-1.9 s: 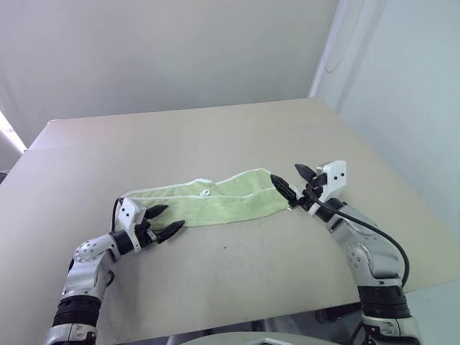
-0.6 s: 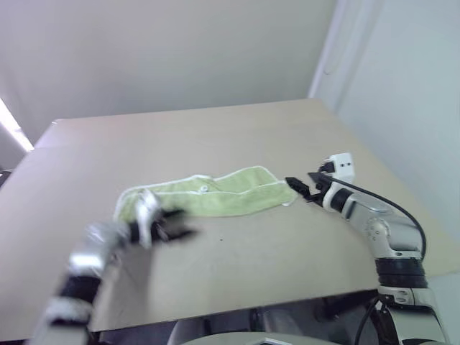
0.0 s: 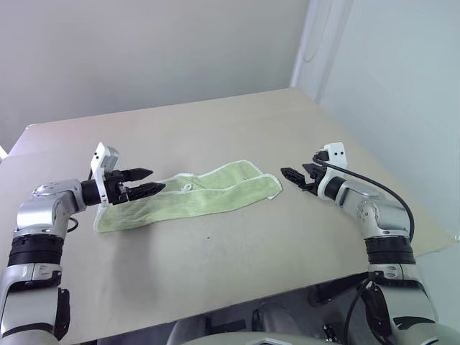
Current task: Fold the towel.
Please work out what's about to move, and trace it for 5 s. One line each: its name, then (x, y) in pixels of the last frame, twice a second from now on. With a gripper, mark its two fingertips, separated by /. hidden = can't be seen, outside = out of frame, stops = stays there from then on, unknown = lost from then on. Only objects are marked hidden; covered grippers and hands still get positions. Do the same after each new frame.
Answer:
light green towel: (190, 198) (192, 196) (190, 197) (190, 197) (192, 197) (194, 197) (196, 196) (197, 194) (198, 189) (214, 168) (275, 152)
left gripper: (153, 172)/(165, 185) (159, 203)/(170, 219) (160, 201)/(171, 217) (159, 199)/(170, 216) (138, 185)/(152, 200) (122, 185)/(137, 198) (128, 193)/(142, 201) (134, 192)/(142, 197) (136, 179)/(139, 181) (151, 150)/(153, 151) (172, 111)/(173, 113)
right gripper: (280, 169)/(302, 165) (267, 170)/(288, 165) (254, 179)/(273, 172) (261, 176)/(269, 173) (266, 178)/(269, 176) (266, 179)/(268, 178) (267, 179)/(269, 177) (272, 177)/(274, 176) (280, 174)/(282, 172) (308, 144)/(310, 143) (357, 108)/(359, 106)

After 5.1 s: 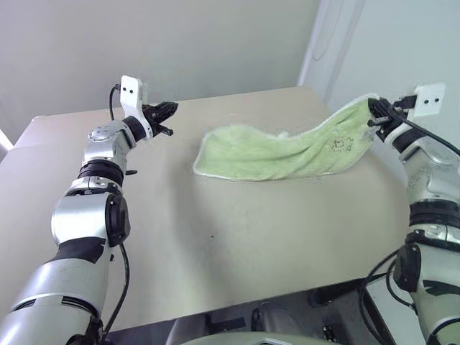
light green towel: (289, 149) (267, 165) (267, 165) (274, 162) (282, 158) (299, 139) (308, 162) (272, 216) (273, 217) (270, 213) (265, 205)
left gripper: (177, 103)/(178, 106) (167, 149)/(169, 150) (213, 153)/(214, 155) (214, 158)/(216, 160) (214, 159)/(216, 161) (203, 144)/(205, 147) (202, 135)/(203, 137) (252, 172)/(254, 174) (256, 188)/(257, 190) (234, 189)/(236, 191) (197, 184)/(199, 186)
right gripper: (368, 101)/(370, 98) (332, 165)/(334, 164) (326, 155)/(328, 154) (331, 143)/(333, 142) (335, 127)/(338, 126) (349, 83)/(351, 81) (341, 81)/(344, 78) (290, 172)/(292, 170) (293, 174)/(295, 172) (298, 169)/(301, 168) (305, 163)/(307, 162)

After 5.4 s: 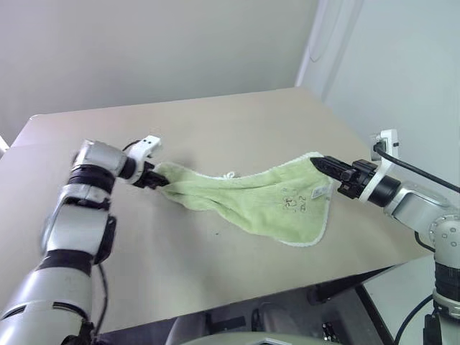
light green towel: (260, 199) (244, 211) (246, 209) (234, 211) (235, 211) (230, 210) (229, 211) (226, 212) (225, 212) (227, 211) (226, 195)
left gripper: (167, 180)/(169, 183) (144, 224)/(147, 226) (157, 193)/(159, 196) (153, 180)/(155, 183) (178, 190)/(179, 193) (173, 191)/(174, 193) (162, 183)/(163, 185) (155, 190)/(156, 192) (153, 197)/(154, 200) (152, 192)/(153, 194) (157, 134)/(158, 135)
right gripper: (310, 159)/(312, 157) (301, 163)/(303, 162) (300, 172)/(303, 171) (293, 172)/(295, 171) (290, 174)/(292, 172) (291, 175)/(293, 174) (291, 176)/(293, 175) (292, 177)/(294, 175) (290, 177)/(292, 175) (290, 175)/(292, 174) (294, 169)/(296, 168)

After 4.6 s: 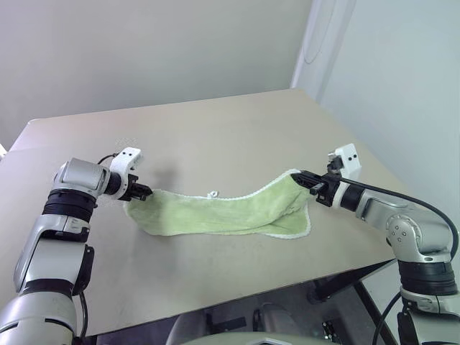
light green towel: (227, 211) (226, 191) (232, 150) (236, 187) (234, 206) (234, 219) (224, 197) (231, 214) (222, 205) (224, 213) (219, 209)
left gripper: (151, 190)/(152, 193) (158, 119)/(160, 121) (157, 90)/(159, 91) (155, 157)/(157, 158) (147, 206)/(148, 208) (139, 227)/(140, 229) (133, 171)/(134, 172) (135, 213)/(137, 215) (127, 188)/(129, 190) (128, 208)/(130, 210) (126, 196)/(128, 197)
right gripper: (290, 175)/(293, 173) (295, 168)/(297, 167) (318, 139)/(320, 138) (319, 161)/(321, 160) (319, 183)/(321, 181) (330, 211)/(332, 209) (326, 185)/(328, 184) (321, 191)/(323, 190) (311, 193)/(313, 191) (309, 197)/(311, 195) (307, 195)/(309, 194)

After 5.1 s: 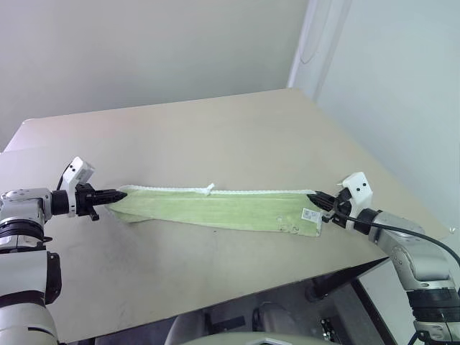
light green towel: (218, 208) (229, 213) (229, 213) (234, 214) (234, 214) (234, 214) (234, 214) (232, 213) (241, 215) (247, 217) (239, 216)
left gripper: (126, 193)/(127, 195) (110, 190)/(123, 199) (133, 186)/(144, 199) (198, 192)/(207, 211) (195, 182)/(204, 199) (182, 190)/(189, 208) (183, 188)/(190, 206) (185, 186)/(193, 203) (182, 186)/(191, 203) (180, 184)/(190, 200) (182, 177)/(192, 193)
right gripper: (306, 195)/(308, 193) (313, 197)/(326, 189) (310, 198)/(328, 188) (314, 206)/(331, 195) (311, 212)/(328, 201) (309, 229)/(326, 216) (311, 236)/(326, 221) (325, 229)/(332, 219) (340, 229)/(345, 222) (345, 228)/(347, 222) (308, 216)/(306, 209)

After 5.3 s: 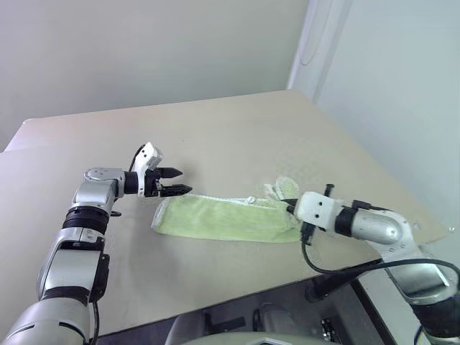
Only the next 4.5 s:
light green towel: (234, 216) (228, 217) (226, 217) (226, 217) (225, 217) (220, 215) (215, 213) (207, 209) (212, 207) (219, 207)
left gripper: (183, 173)/(193, 188) (184, 177)/(194, 192) (180, 181)/(191, 194) (165, 191)/(174, 200) (164, 212)/(167, 215) (162, 208)/(164, 210) (159, 204)/(161, 205) (156, 198)/(159, 199) (180, 190)/(182, 192) (206, 192)/(208, 194)
right gripper: (286, 208)/(282, 201) (262, 218)/(258, 210) (244, 212)/(254, 193) (243, 188)/(265, 168) (248, 184)/(272, 167) (256, 186)/(279, 170) (263, 188)/(287, 174) (267, 190)/(290, 176) (267, 201)/(289, 187) (267, 211)/(289, 196)

